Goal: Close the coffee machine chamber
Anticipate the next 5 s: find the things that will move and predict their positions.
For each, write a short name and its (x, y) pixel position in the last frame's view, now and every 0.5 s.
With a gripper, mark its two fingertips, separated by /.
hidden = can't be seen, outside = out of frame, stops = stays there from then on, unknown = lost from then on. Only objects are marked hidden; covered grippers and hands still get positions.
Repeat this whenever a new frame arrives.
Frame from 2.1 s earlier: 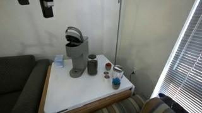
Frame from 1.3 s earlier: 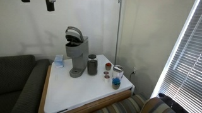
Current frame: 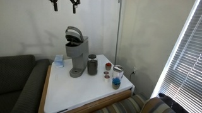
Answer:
gripper: (74, 14)/(58, 12) (76, 14)/(60, 13) (74, 15)/(59, 14) (73, 18)/(62, 18) (75, 18)/(71, 18) (74, 20)/(74, 20) (75, 24)/(75, 24) (78, 27)/(78, 27) (77, 27)/(77, 27) (76, 25)/(76, 25) (74, 24)/(74, 24)

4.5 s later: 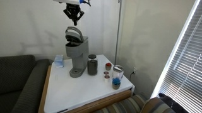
gripper: (76, 25)/(76, 25) (74, 24)/(74, 24) (73, 25)/(73, 25) (69, 28)/(69, 28) (68, 28)/(68, 28) (66, 30)/(66, 30) (60, 33)/(60, 33) (65, 24)/(65, 24) (66, 24)/(65, 24) (67, 27)/(67, 27) (69, 26)/(69, 26)

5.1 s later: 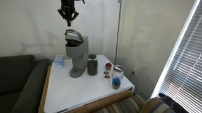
gray coffee machine lid with handle: (74, 37) (74, 37) (74, 37) (74, 37) (74, 37) (72, 40) stops
gripper: (70, 26)/(70, 26) (74, 26)/(74, 26) (73, 29)/(72, 29) (72, 32)/(72, 32) (70, 33)/(70, 33) (66, 37)/(66, 37) (65, 42)/(65, 42) (66, 41)/(66, 41) (69, 35)/(69, 35) (67, 32)/(66, 32) (65, 36)/(65, 36)

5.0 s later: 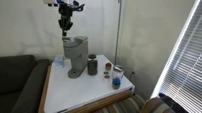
gripper: (65, 36)/(65, 36) (64, 38)/(64, 37) (64, 41)/(64, 41) (63, 44)/(63, 43) (63, 43)/(63, 43) (66, 41)/(65, 41) (72, 39)/(72, 38) (73, 38)/(73, 38) (72, 39)/(72, 39) stops

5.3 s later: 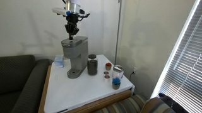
gripper: (71, 40)/(71, 40) (68, 41)/(68, 41) (68, 41)/(67, 41) (68, 41)/(67, 41) (67, 42)/(67, 42) (67, 42)/(67, 42) (67, 41)/(67, 41) (67, 41)/(67, 41) (67, 39)/(67, 39) (69, 34)/(69, 34) (68, 33)/(68, 33)

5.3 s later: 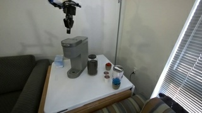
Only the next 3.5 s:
gripper: (69, 34)/(69, 34) (70, 38)/(70, 38) (70, 41)/(70, 41) (69, 42)/(69, 42) (67, 42)/(67, 42) (67, 42)/(67, 42) (65, 41)/(65, 41) (63, 33)/(63, 33)

